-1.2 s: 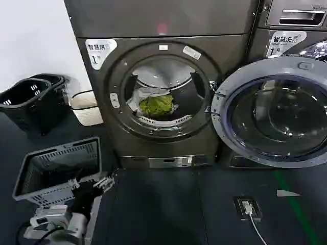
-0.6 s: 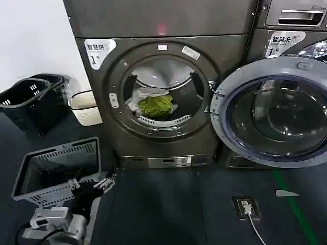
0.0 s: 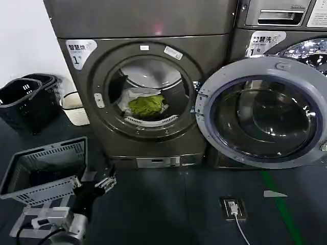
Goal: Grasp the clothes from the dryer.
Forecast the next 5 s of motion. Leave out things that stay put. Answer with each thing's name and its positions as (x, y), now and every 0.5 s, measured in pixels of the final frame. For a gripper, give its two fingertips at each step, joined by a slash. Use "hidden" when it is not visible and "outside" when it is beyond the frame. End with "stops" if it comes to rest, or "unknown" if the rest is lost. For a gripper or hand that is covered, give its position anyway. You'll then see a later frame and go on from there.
yellow-green garment: (146, 105) (139, 107) (135, 109) (136, 115) (134, 121) (131, 128) (130, 135) (129, 141) (128, 146) stops
light gray garment: (140, 102) (133, 103) (129, 105) (129, 111) (127, 118) (125, 126) (124, 134) (124, 140) (124, 146) stops
robot's left gripper: (92, 162)/(114, 163) (93, 162)/(114, 163) (94, 162)/(115, 163) (97, 161)/(118, 163) (100, 160)/(122, 163) (101, 160)/(123, 162) (102, 160)/(124, 162) (99, 157)/(121, 160) (98, 149)/(120, 152) (111, 122)/(129, 123) (124, 98)/(139, 99)

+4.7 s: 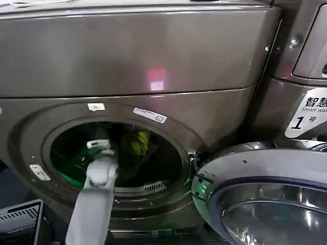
yellow-green garment: (128, 146) (128, 146) (128, 146) (128, 146) (129, 146) (131, 145) (134, 143) (128, 141) (127, 141) stops
light gray garment: (124, 146) (124, 146) (124, 146) (124, 147) (125, 147) (128, 148) (134, 149) (134, 147) (135, 148) (136, 148) (137, 149)
robot's left gripper: (115, 112)/(132, 113) (130, 93)/(144, 96) (150, 107)/(157, 118) (139, 122)/(138, 135) (134, 136)/(133, 142) (137, 142)/(137, 142) (147, 125)/(147, 125) (149, 105)/(149, 105) (134, 107)/(134, 107) (131, 113)/(131, 113) (130, 112)/(130, 112)

